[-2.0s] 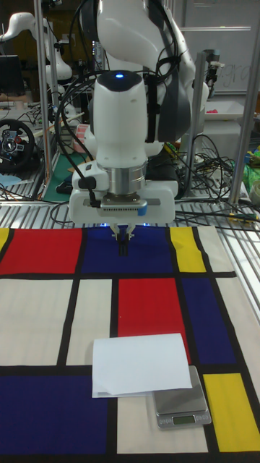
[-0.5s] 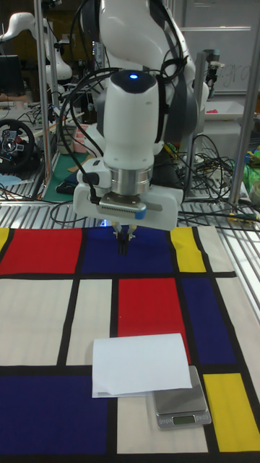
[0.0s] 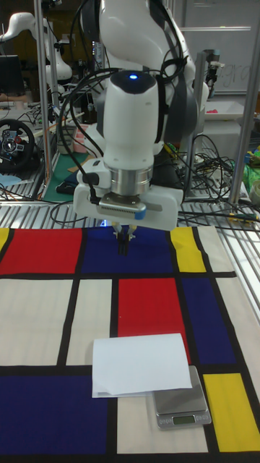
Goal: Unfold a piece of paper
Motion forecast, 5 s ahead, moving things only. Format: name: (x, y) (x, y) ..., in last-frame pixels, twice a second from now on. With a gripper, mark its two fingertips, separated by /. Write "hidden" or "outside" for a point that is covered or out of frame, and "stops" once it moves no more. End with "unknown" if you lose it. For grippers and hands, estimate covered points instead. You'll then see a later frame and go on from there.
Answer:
robot gripper: (120, 254)/(126, 255) (121, 256)/(126, 257) (121, 259)/(126, 260) (121, 261)/(126, 262) (124, 261)/(128, 262) (126, 260)/(130, 262) (127, 261)/(131, 262) (127, 261)/(131, 263) (127, 262)/(131, 263) stops

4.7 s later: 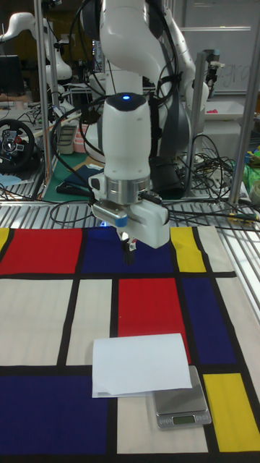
robot gripper: (126, 263)/(130, 265) (127, 264)/(131, 266) (129, 271)/(132, 273) (130, 289)/(133, 291) (129, 305)/(131, 307) (126, 312)/(128, 315) (125, 312)/(127, 314) (124, 312)/(127, 314) (125, 328)/(128, 331) (126, 344)/(128, 347) (129, 349)/(131, 352)

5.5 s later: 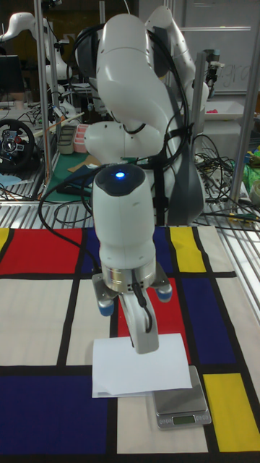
robot gripper: (136, 344)/(137, 347) (137, 344)/(138, 347) (138, 344)/(139, 347) (138, 345)/(139, 349) (137, 347)/(139, 351) (137, 349)/(138, 353) (137, 351)/(137, 356) (137, 355)/(138, 360) (137, 359)/(138, 364) (137, 362)/(138, 368) (137, 366)/(138, 372)

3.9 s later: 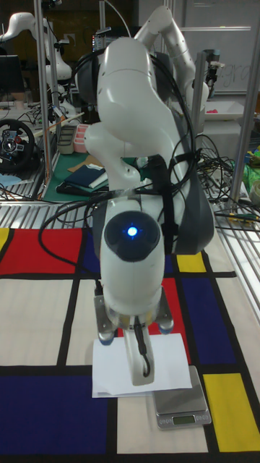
robot gripper: (137, 358)/(138, 363) (137, 362)/(138, 367) (137, 365)/(138, 371) (138, 369)/(138, 375) (138, 373)/(138, 379) (138, 376)/(138, 382) (138, 380)/(139, 386) (137, 384)/(138, 390) (137, 391)/(137, 397) (136, 389)/(137, 396) (136, 385)/(137, 391)

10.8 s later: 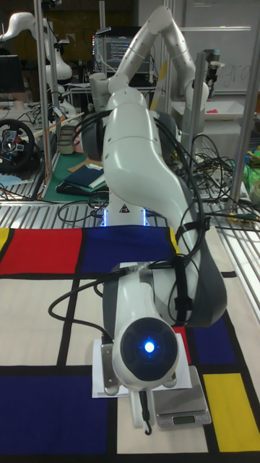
robot gripper: (136, 378)/(137, 384) (124, 380)/(124, 387) (115, 381)/(115, 387) (106, 380)/(106, 386) (102, 383)/(102, 389) (102, 388)/(101, 394) (102, 385)/(101, 391) (101, 381)/(101, 387) (101, 377)/(101, 383) (101, 374)/(101, 379) (101, 371)/(101, 376)

